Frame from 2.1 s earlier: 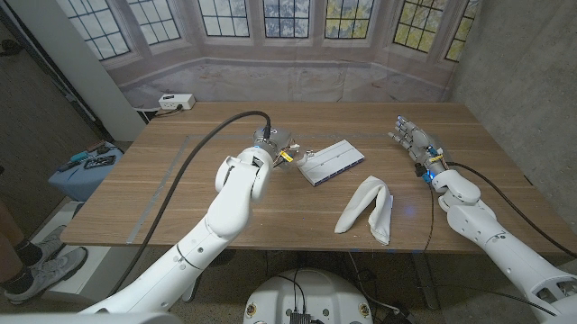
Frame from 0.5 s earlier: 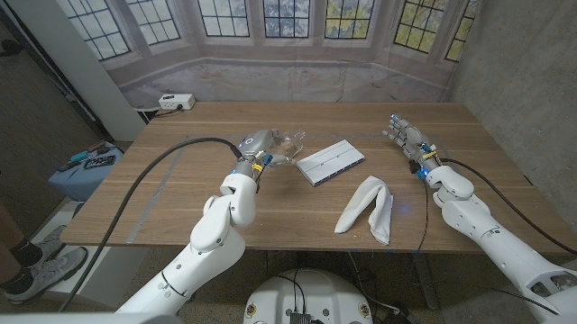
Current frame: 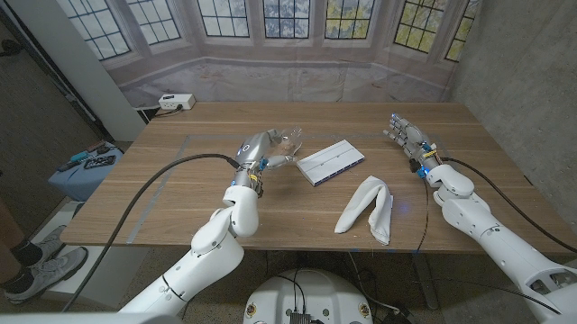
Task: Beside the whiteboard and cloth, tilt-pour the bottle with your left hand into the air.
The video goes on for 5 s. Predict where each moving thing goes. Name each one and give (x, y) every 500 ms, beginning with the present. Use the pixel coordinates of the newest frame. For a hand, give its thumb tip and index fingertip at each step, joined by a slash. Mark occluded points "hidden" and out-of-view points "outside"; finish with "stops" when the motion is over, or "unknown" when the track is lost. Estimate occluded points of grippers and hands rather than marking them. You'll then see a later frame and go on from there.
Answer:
clear plastic bottle: (284, 148) (282, 148) (281, 152) (281, 154) (281, 158) (281, 162) (281, 166) stops
left robot hand: (296, 159)/(286, 136) (293, 158)/(279, 137) (289, 157)/(274, 139) (290, 158)/(273, 141) (290, 160)/(274, 144) (289, 164)/(275, 148) (289, 168)/(276, 152) (289, 171)/(276, 156) stops

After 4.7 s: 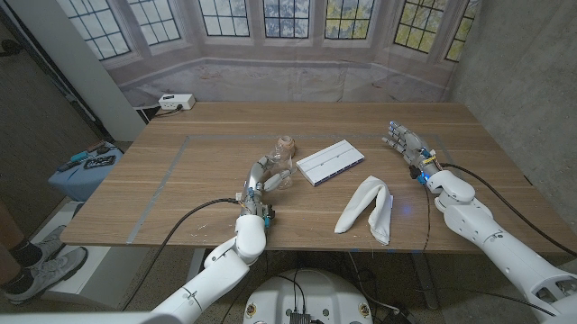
left robot hand: (289, 172)/(275, 157) (288, 171)/(273, 157) (286, 169)/(272, 155) (286, 168)/(270, 154) (286, 167)/(268, 154) (285, 166)/(267, 153) (285, 166)/(267, 151) (285, 167)/(270, 148) (284, 168)/(268, 148) (281, 168)/(262, 149) (276, 163)/(260, 146)

